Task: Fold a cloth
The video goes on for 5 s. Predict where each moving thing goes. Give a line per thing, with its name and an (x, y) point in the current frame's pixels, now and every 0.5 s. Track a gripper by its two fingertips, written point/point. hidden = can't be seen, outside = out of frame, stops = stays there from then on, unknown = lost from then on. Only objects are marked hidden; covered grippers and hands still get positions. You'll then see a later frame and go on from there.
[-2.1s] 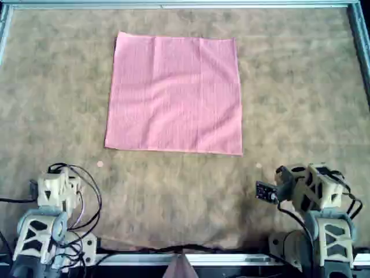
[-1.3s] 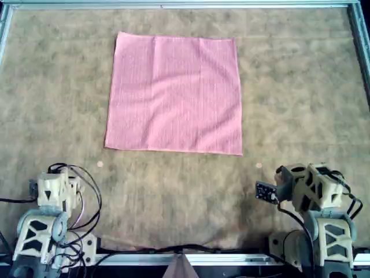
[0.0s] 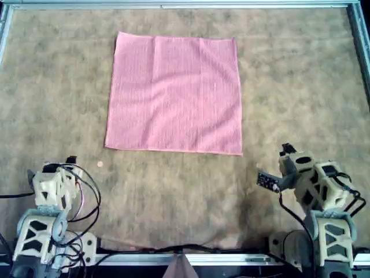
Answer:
pink cloth: (175, 95) (175, 95) (175, 95) (175, 95) (175, 95) (175, 95) (175, 95) (175, 95) (175, 95) (176, 97) (178, 103)
left gripper: (73, 157)/(73, 169) (86, 154)/(86, 168) (97, 149)/(98, 163) (104, 145)/(104, 158) (109, 140)/(109, 152) (112, 135)/(111, 148) (115, 133)/(114, 146) (120, 136)/(118, 145) (120, 139)/(120, 144) (120, 144)/(120, 146) (119, 150)/(118, 153)
right gripper: (284, 144)/(281, 154) (261, 152)/(259, 163) (245, 162)/(250, 171) (239, 158)/(245, 166) (234, 151)/(239, 160) (233, 147)/(238, 157) (232, 141)/(237, 152) (231, 139)/(236, 149) (232, 139)/(236, 147) (235, 146)/(237, 149) (238, 153)/(240, 156)

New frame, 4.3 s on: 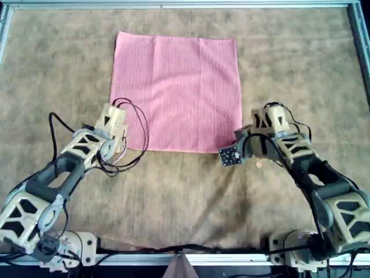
pink cloth: (175, 95) (177, 101) (180, 107) (181, 107) (181, 98) (181, 91) (182, 84) stops
left gripper: (121, 141)/(120, 144) (120, 148)/(119, 150) (118, 154)/(118, 157) (120, 150)/(119, 152) (126, 128)/(125, 131) (125, 101)/(125, 103) (129, 76)/(129, 79) (126, 68)/(126, 71) (125, 63)/(126, 70) (124, 59)/(125, 70) (110, 56)/(113, 66)
right gripper: (234, 142)/(236, 146) (237, 150)/(239, 153) (240, 158)/(241, 161) (242, 151)/(243, 154) (242, 125)/(243, 128) (238, 98)/(239, 101) (234, 71)/(235, 74) (237, 69)/(237, 72) (238, 58)/(237, 67) (255, 31)/(253, 44) (268, 37)/(267, 51)

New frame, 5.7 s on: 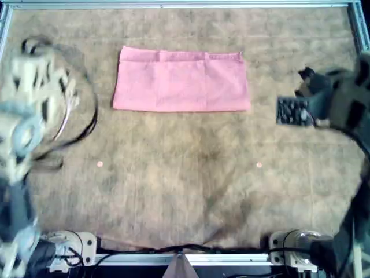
left gripper: (65, 72)/(75, 93) (45, 133)/(59, 145) (75, 140)/(81, 152) (83, 148)/(86, 160) (85, 148)/(88, 161) (92, 146)/(94, 159) (107, 137)/(108, 150) (121, 115)/(122, 127) (125, 100)/(126, 111) (125, 98)/(126, 107) (125, 99)/(126, 104)
right gripper: (300, 71)/(297, 93) (294, 124)/(288, 139) (274, 140)/(270, 150) (276, 135)/(272, 144) (274, 136)/(270, 146) (268, 134)/(266, 145) (253, 118)/(255, 130) (246, 106)/(249, 117) (243, 95)/(246, 106) (243, 95)/(245, 104) (243, 97)/(245, 103)

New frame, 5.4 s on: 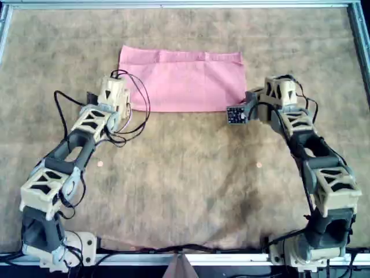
pink cloth: (182, 82) (183, 83) (180, 97) (183, 108) (183, 117) (184, 120) (185, 123) stops
left gripper: (125, 99)/(126, 102) (125, 99)/(126, 102) (119, 115)/(120, 118) (119, 127)/(120, 130) (118, 137)/(119, 140) (114, 141)/(115, 147) (110, 145)/(112, 154) (106, 147)/(107, 159) (90, 141)/(93, 154) (73, 140)/(78, 150) (73, 146)/(78, 156)
right gripper: (243, 100)/(245, 103) (245, 101)/(246, 104) (246, 116)/(247, 119) (249, 125)/(250, 127) (249, 135)/(250, 138) (250, 138)/(252, 143) (251, 141)/(254, 149) (254, 144)/(257, 155) (274, 143)/(272, 156) (289, 142)/(284, 152) (274, 148)/(271, 159)

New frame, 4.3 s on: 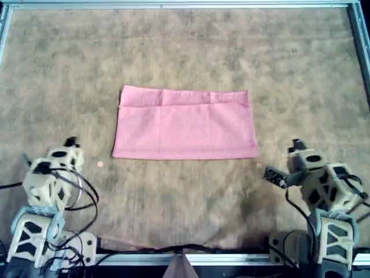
pink cloth: (185, 125) (185, 125) (185, 125) (185, 125) (185, 125) (185, 125) (184, 124) (180, 123) (175, 122) (169, 121) (159, 122)
left gripper: (73, 137)/(78, 147) (73, 144)/(78, 154) (73, 148)/(77, 158) stops
right gripper: (295, 140)/(290, 150) (280, 145)/(276, 156) (266, 152)/(265, 163) (256, 153)/(258, 164) (253, 147)/(256, 157) (252, 146)/(255, 154) (253, 142)/(255, 147) (242, 133)/(243, 135) (221, 122)/(222, 125) (201, 111)/(202, 114) (164, 113)/(164, 116)

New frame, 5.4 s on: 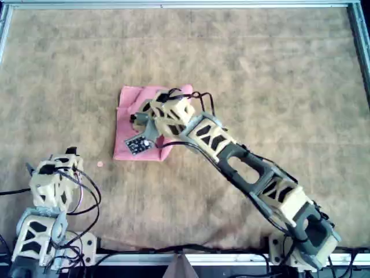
left gripper: (73, 148)/(77, 158) (73, 148)/(77, 158) (73, 148)/(77, 158) (73, 148)/(77, 158) (73, 148)/(77, 158) (73, 148)/(77, 158) (73, 148)/(77, 158) (73, 148)/(77, 158) (74, 149)/(77, 158) (75, 158)/(76, 163) (72, 173)/(73, 176)
right gripper: (131, 118)/(131, 121) (124, 145)/(125, 149) (126, 138)/(129, 147) (141, 113)/(146, 123) (184, 123)/(188, 131) (234, 130)/(237, 137) (285, 141)/(286, 148) (293, 139)/(292, 145) (299, 137)/(297, 142) (295, 145)/(293, 150) (284, 167)/(283, 171)

